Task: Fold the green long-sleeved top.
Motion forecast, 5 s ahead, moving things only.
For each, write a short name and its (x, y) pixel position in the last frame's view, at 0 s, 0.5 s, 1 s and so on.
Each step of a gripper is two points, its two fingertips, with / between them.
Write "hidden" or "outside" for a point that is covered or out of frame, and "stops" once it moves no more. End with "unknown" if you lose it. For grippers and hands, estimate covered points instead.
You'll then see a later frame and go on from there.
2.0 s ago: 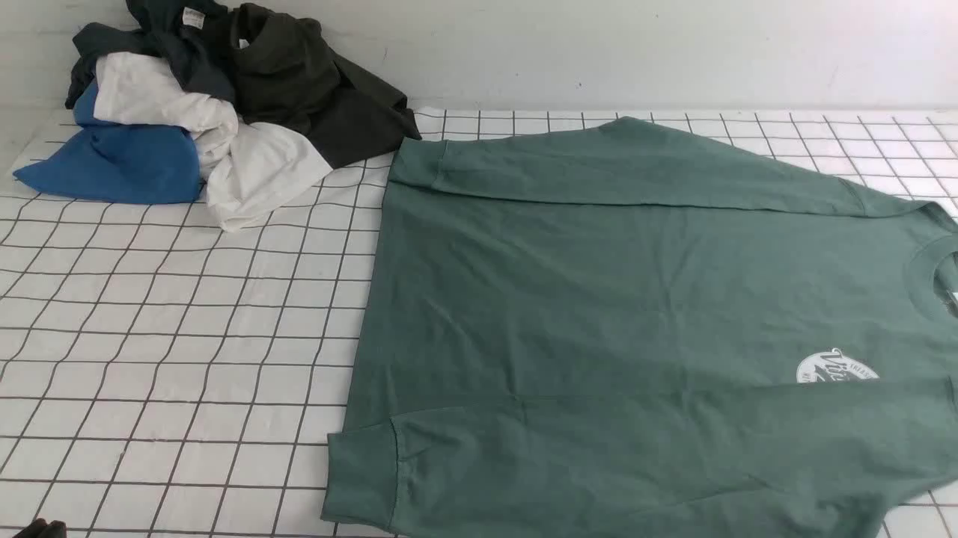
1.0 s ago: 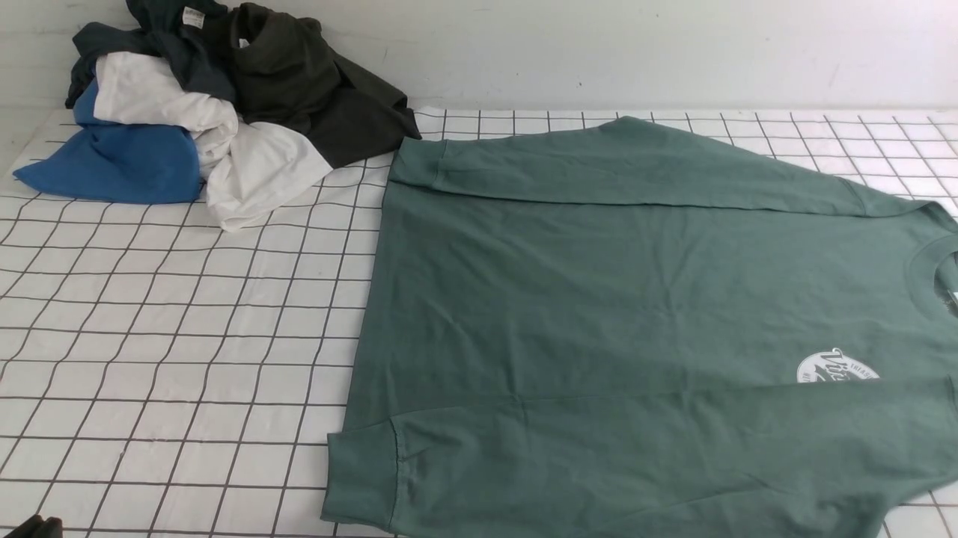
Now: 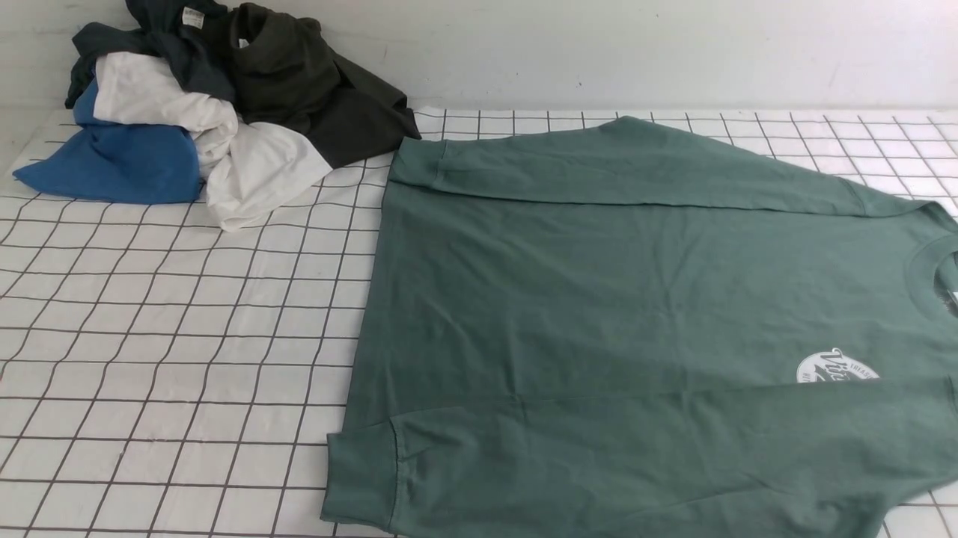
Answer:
robot's left gripper: outside (265, 375)/(269, 376) (321, 441)/(364, 448) (347, 429)/(354, 430) (338, 454)/(359, 457) (364, 336)/(365, 336) (412, 206)/(413, 206) (382, 151)/(421, 158) (392, 165)/(422, 164) (411, 156)/(411, 156) (404, 139)/(421, 140)
robot's right gripper: outside outside (842, 396)/(842, 396) (837, 381)/(837, 381) (830, 377)/(830, 377) (829, 376)/(829, 376) (830, 374)/(830, 374) (816, 372)/(816, 372) (781, 396)/(781, 396) (776, 406)/(776, 406) (776, 406)/(776, 406)

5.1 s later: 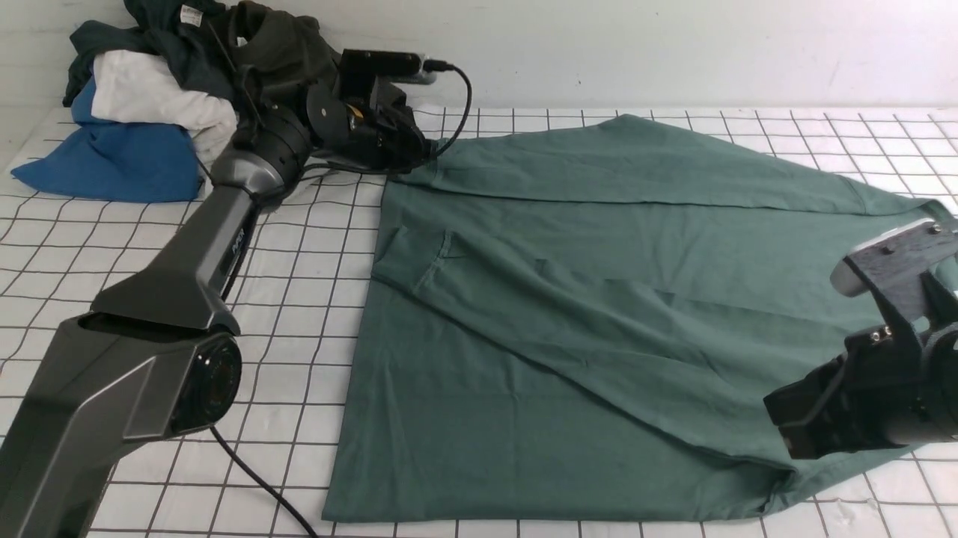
green long-sleeved top: (642, 327) (642, 327) (642, 332) (639, 341) (638, 344) (638, 344) (642, 331) (650, 311) (635, 268) (631, 242) (641, 241)
robot's left gripper: (401, 153)/(426, 156) (416, 144)/(417, 144) (416, 82)/(416, 82) (371, 340)/(378, 343) (370, 424)/(398, 473) (364, 507)/(363, 537) (337, 402)/(338, 403) (304, 358)/(304, 359) (299, 295)/(300, 296) (361, 102)/(362, 102) (337, 96)/(372, 104)
robot's right gripper: (776, 408)/(776, 408) (775, 410)/(775, 410) (782, 415)/(782, 415) (817, 356)/(817, 356) (810, 369)/(810, 369) (804, 382)/(804, 382) (882, 444)/(890, 432) (892, 474)/(909, 435) (956, 315)/(957, 313) (847, 178)/(850, 175) (850, 157)/(875, 143)

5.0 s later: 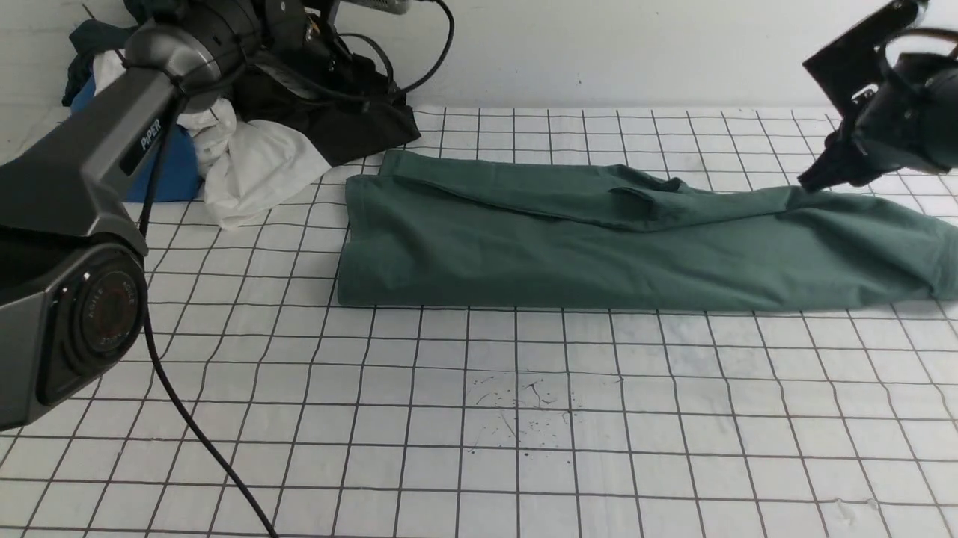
green long-sleeved top: (641, 241) (641, 241) (641, 239) (641, 239) (641, 239) (641, 239) (641, 239) (641, 239) (641, 239) (687, 234) (672, 237)
robot's left gripper: (337, 96)/(372, 104) (457, 270)/(457, 271) (464, 277)/(464, 277) (467, 269)/(467, 269) (442, 150)/(442, 150) (322, 17)/(322, 17) (202, 235)/(203, 235) (96, 210)/(96, 210) outside (34, 438)/(34, 438) (123, 425)/(123, 425)
robot's right gripper: (850, 157)/(875, 143) (652, 253)/(652, 253) (682, 152)/(682, 152) (661, 211)/(661, 211) (750, 152)/(750, 152) (941, 86)/(941, 86) (934, 277)/(934, 277) outside (917, 287)/outside outside (680, 70)/(683, 71)

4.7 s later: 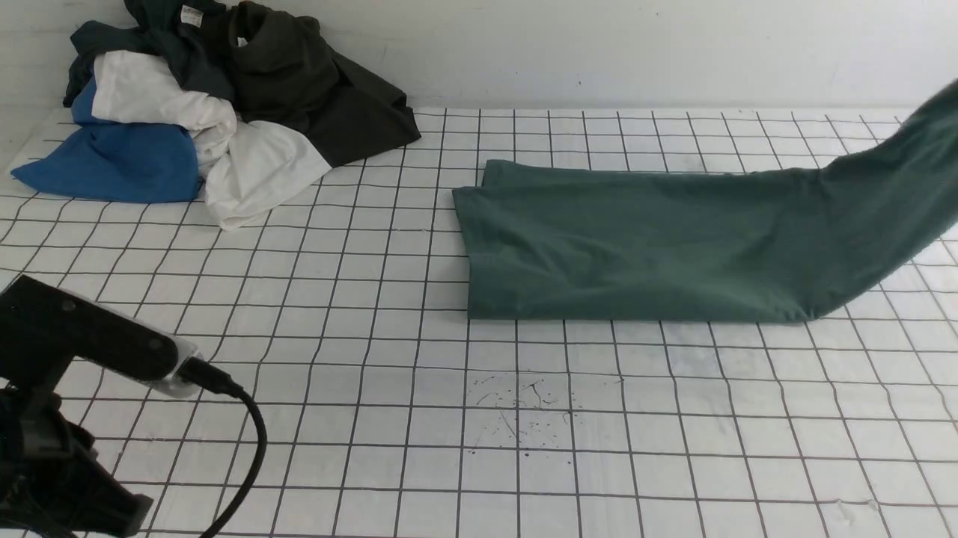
green long-sleeved top: (718, 230) (642, 241) (608, 245) stops
robot's left gripper: (75, 463)/(75, 463) (126, 427)/(126, 427) (122, 438)/(122, 438) (101, 417)/(101, 417) (44, 380)/(44, 380) outside outside outside outside outside outside
robot's right gripper: outside (521, 158)/(524, 158) (490, 138)/(521, 132) (456, 262)/(456, 262) outside outside (955, 429)/(955, 429) (918, 489)/(919, 489) outside outside outside

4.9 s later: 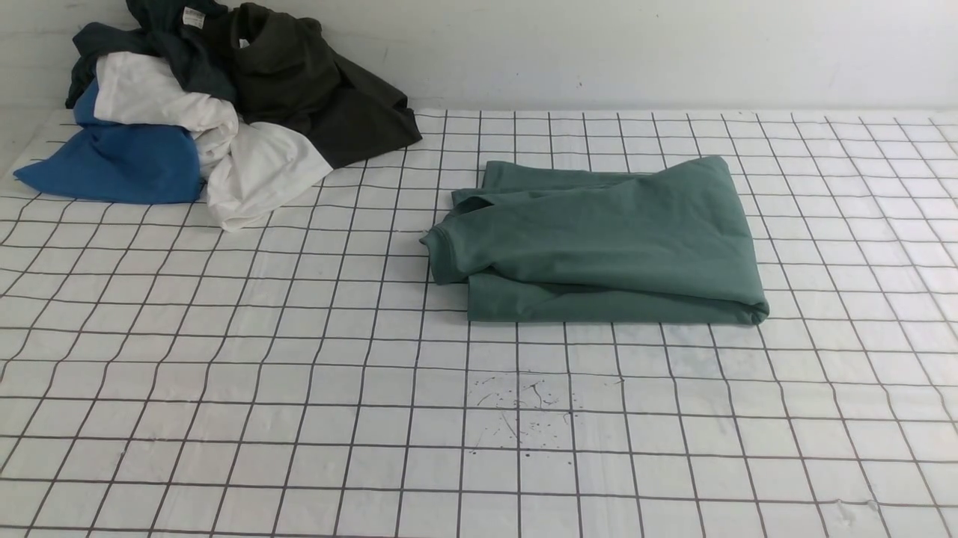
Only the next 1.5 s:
robot's left gripper: outside (32, 491)/(32, 491) outside outside

